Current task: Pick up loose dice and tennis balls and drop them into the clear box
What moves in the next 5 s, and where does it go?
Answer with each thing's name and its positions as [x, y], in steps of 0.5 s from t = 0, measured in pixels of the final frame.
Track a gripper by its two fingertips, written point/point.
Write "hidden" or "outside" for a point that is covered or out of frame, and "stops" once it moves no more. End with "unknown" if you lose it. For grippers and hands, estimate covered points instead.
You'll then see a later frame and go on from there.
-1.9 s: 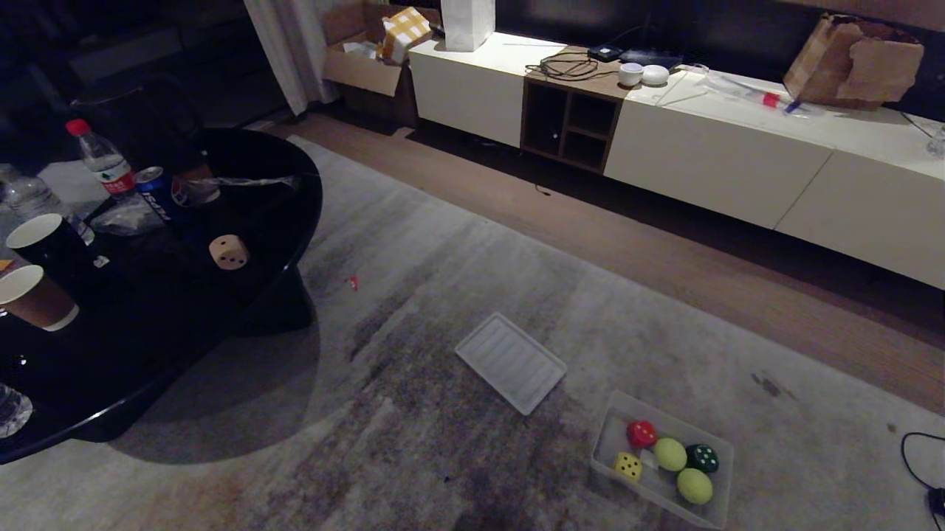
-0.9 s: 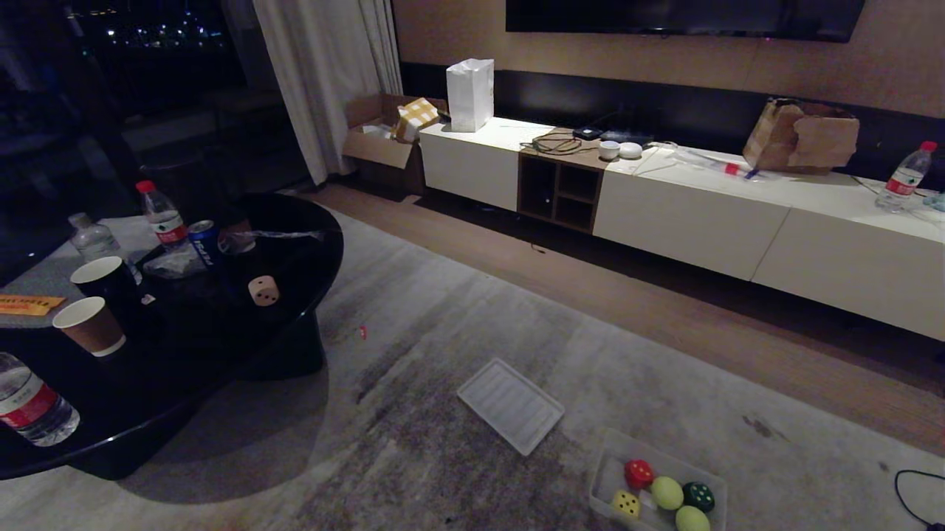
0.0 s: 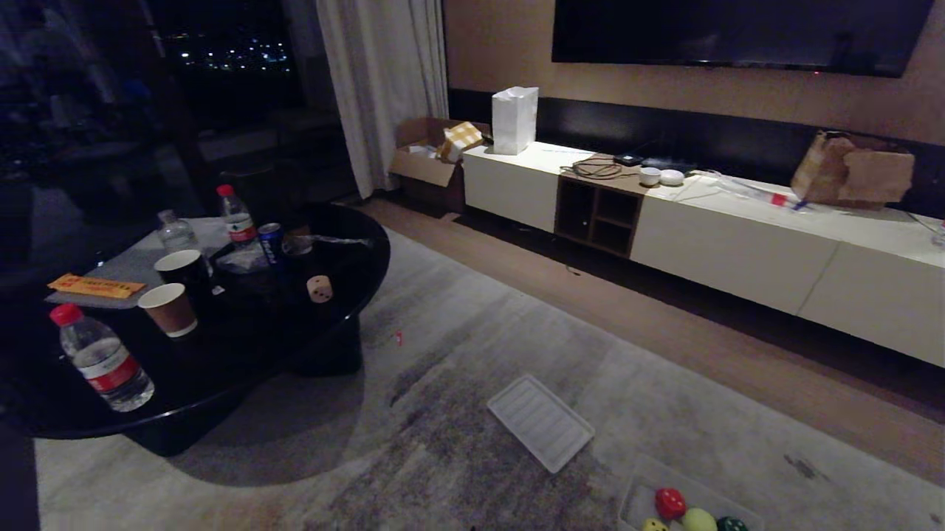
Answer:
wooden die: [319, 289] [426, 268] [528, 263] [604, 268] [610, 276] [622, 297] [639, 327] [661, 364] [689, 413] [702, 427] [708, 428]

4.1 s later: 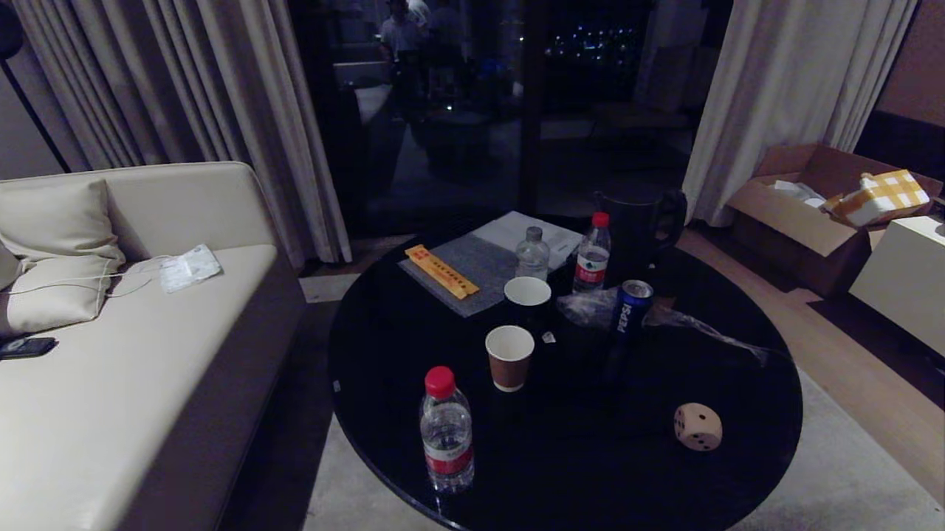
wooden die: [697, 426] [704, 427] [710, 428] [728, 425] [746, 423] stops
robot's right gripper: outside outside outside outside outside outside outside [903, 438]/[905, 438] [822, 408]/[827, 408] [751, 406]/[800, 406] [722, 417]/[785, 417]

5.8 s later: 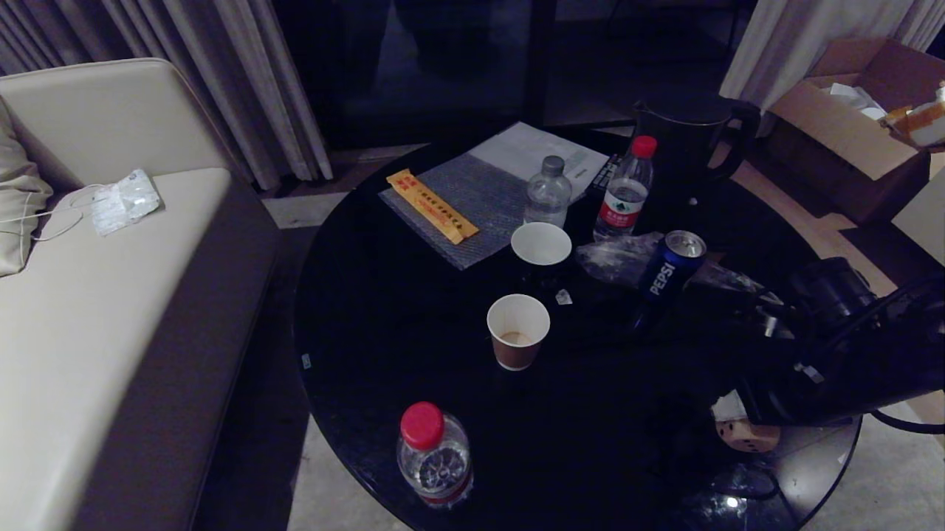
wooden die: [746, 423] [805, 459] [864, 494] [904, 518] hidden hidden hidden hidden hidden hidden hidden
robot's right gripper: [718, 420]/[764, 419] [731, 417]/[766, 416] [803, 426]/[845, 426] outside outside outside stops

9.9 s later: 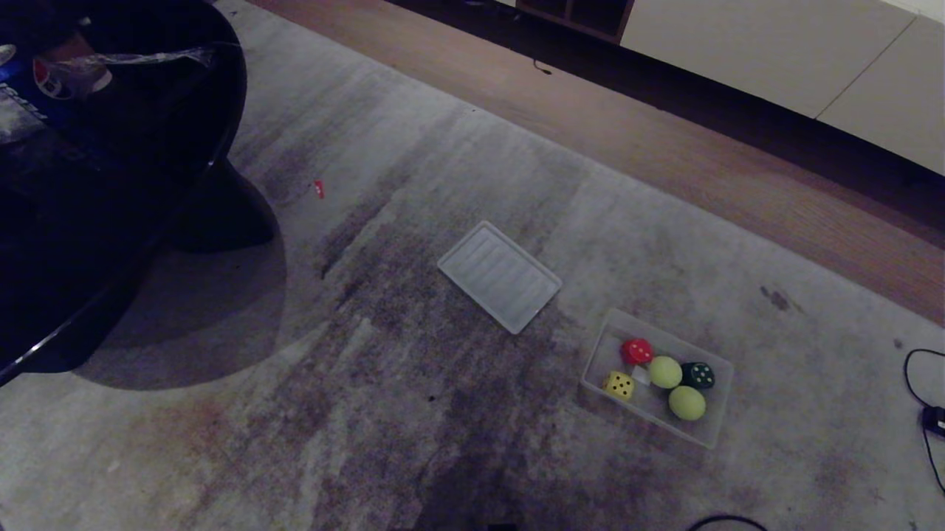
wooden die: hidden hidden hidden hidden hidden hidden hidden [922, 484] [820, 395] [737, 316] [700, 301]
robot's right gripper: outside outside outside outside outside outside outside outside [803, 383]/[842, 391] [723, 308]/[753, 317] [691, 299]/[724, 307]

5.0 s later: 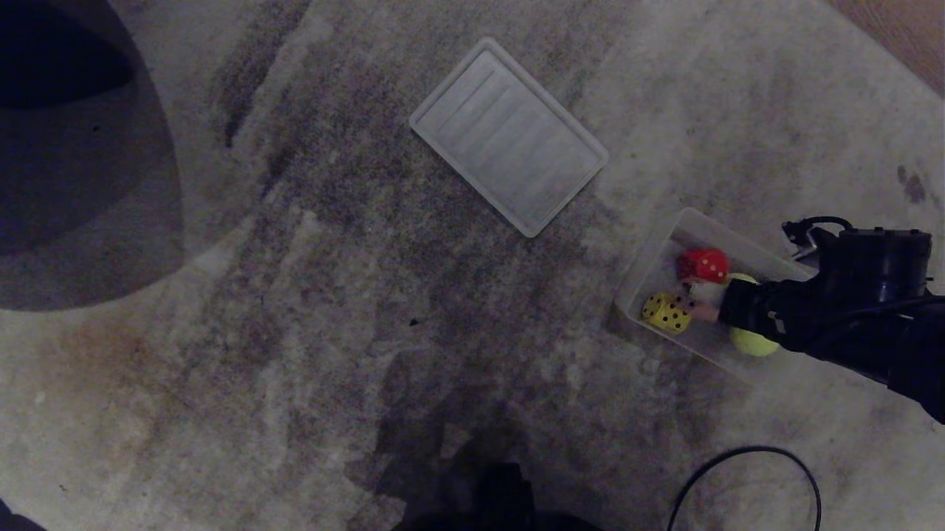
wooden die: [700, 301] [676, 254] [679, 246] [679, 246] [679, 246] [679, 246] [679, 246] [679, 246] [669, 256] [652, 273] [637, 292]
robot's right gripper: [691, 299]/[724, 307] [687, 283]/[734, 295] [755, 346]/[788, 353] [894, 478]/[895, 478] outside outside outside stops

